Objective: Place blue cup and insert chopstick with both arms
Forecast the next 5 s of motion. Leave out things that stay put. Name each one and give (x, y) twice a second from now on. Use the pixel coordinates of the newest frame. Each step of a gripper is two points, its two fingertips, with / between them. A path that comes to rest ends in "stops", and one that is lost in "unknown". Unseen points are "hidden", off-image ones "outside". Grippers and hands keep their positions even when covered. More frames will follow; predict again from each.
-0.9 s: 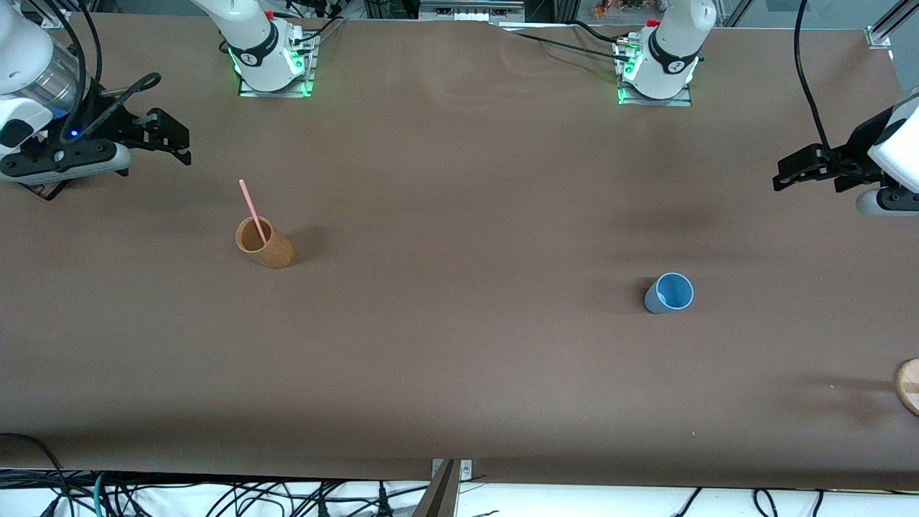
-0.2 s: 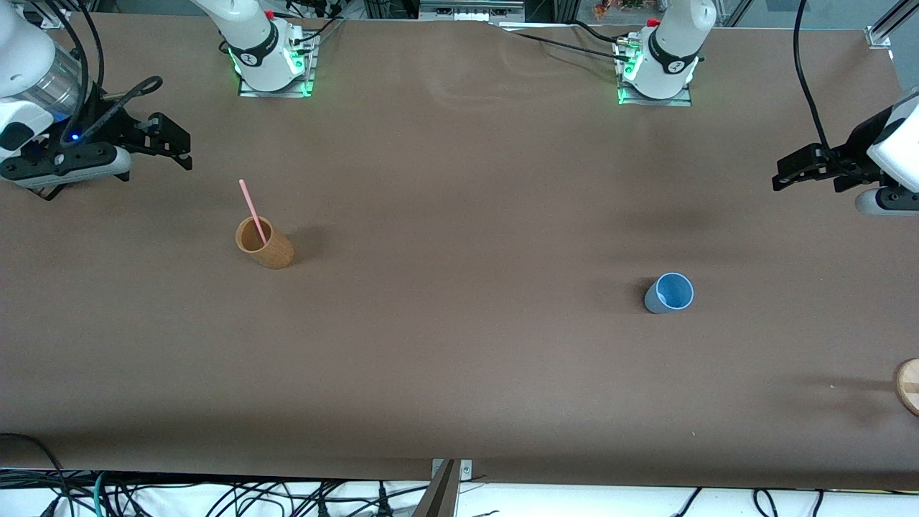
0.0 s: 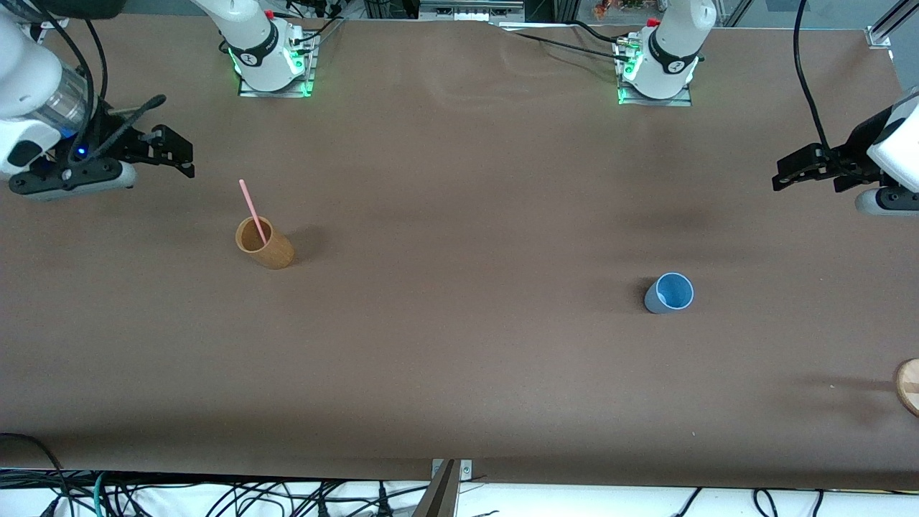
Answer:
pink chopstick: (257, 220) (257, 220) (257, 220) (257, 220) (257, 220) (256, 220) (253, 221) (238, 215) (216, 163) (225, 134) (286, 151)
blue cup: (669, 293) (669, 293) (669, 293) (669, 293) (669, 293) hidden hidden hidden (649, 292) hidden hidden
robot's left gripper: (776, 184)/(833, 185) (775, 186)/(831, 187) (756, 208)/(810, 211) (694, 269)/(738, 271) (635, 287)/(677, 284) (632, 299)/(673, 297) (624, 296)/(664, 294) (633, 293)/(654, 292) (649, 293)/(651, 293) (557, 276)/(559, 275) (480, 267)/(481, 267)
robot's right gripper: (134, 184)/(190, 174) (156, 210)/(207, 202) (205, 218)/(247, 213) (226, 211)/(257, 208) (235, 212)/(262, 209) (245, 210)/(260, 209) (250, 210)/(254, 210) (232, 203)/(236, 202) (211, 150)/(216, 149) (215, 114)/(220, 113) (283, 135)/(288, 135)

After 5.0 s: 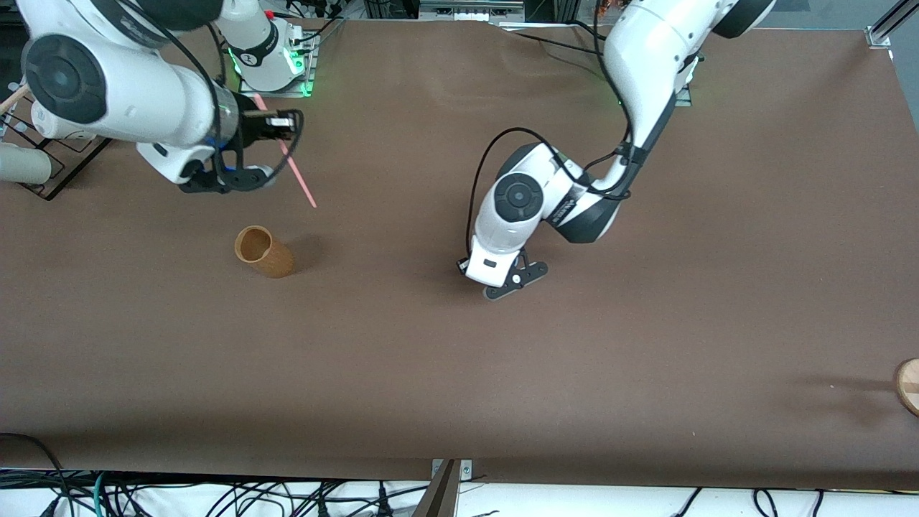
pink chopstick: (286, 151) (303, 169) (348, 165) (421, 186) (477, 206) (482, 217) (492, 239) stops
robot's left gripper: (480, 267)/(481, 267) (464, 276)/(475, 269) (462, 278)/(496, 258) (583, 261)/(633, 255) (734, 224)/(792, 223) (792, 185)/(855, 187) (796, 169)/(862, 173) (793, 169)/(858, 177) stops
robot's right gripper: (283, 135)/(288, 135) (301, 155)/(306, 155) (345, 149)/(350, 149) (417, 168)/(421, 169) (483, 189)/(486, 191) (487, 199)/(491, 201) (474, 211)/(493, 221) (390, 228)/(431, 245) (205, 221)/(256, 218) (133, 214)/(188, 203) (136, 217)/(193, 205)

